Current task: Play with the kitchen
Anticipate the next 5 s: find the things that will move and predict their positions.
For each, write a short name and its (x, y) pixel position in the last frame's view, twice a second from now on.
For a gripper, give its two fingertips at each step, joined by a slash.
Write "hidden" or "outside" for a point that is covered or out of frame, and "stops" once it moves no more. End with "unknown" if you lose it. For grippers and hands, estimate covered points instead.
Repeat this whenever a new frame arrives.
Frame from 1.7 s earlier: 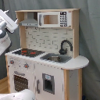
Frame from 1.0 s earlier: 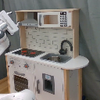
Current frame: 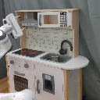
gripper: (20, 16)/(24, 25) (24, 18)/(28, 27) (25, 20)/(28, 29) (26, 19)/(29, 28) (26, 18)/(29, 27) (28, 22)/(28, 22) (30, 20)/(30, 20) (38, 19)/(38, 19) (43, 19)/(43, 19) (43, 21)/(43, 21) (43, 23)/(43, 23)

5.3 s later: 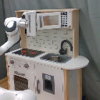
white microwave door: (54, 20) (55, 21) (55, 21) (56, 21) stops
gripper: (42, 24)/(42, 24) (43, 24)/(43, 24) (46, 24)/(46, 24) (47, 24)/(47, 24) (47, 26)/(47, 26) (45, 23)/(46, 28) (35, 17)/(36, 27) (27, 20)/(29, 29) (21, 25)/(24, 35) (14, 31)/(18, 40) (8, 36)/(13, 45)

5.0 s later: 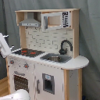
gripper: (8, 36)/(13, 45) (8, 40)/(13, 48) (10, 43)/(15, 50) (11, 46)/(17, 53) (12, 50)/(18, 57) (14, 53)/(19, 61) (18, 59)/(23, 67) (20, 64)/(25, 72) (21, 65)/(25, 73) (23, 64)/(26, 73) (25, 63)/(28, 72)

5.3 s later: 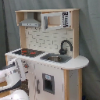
gripper: (25, 62)/(27, 71) (26, 62)/(28, 71) (27, 66)/(27, 66) (27, 66)/(27, 66) stops

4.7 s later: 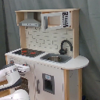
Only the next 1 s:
gripper: (26, 65)/(26, 65) (25, 65)/(28, 65) (23, 64)/(29, 67)

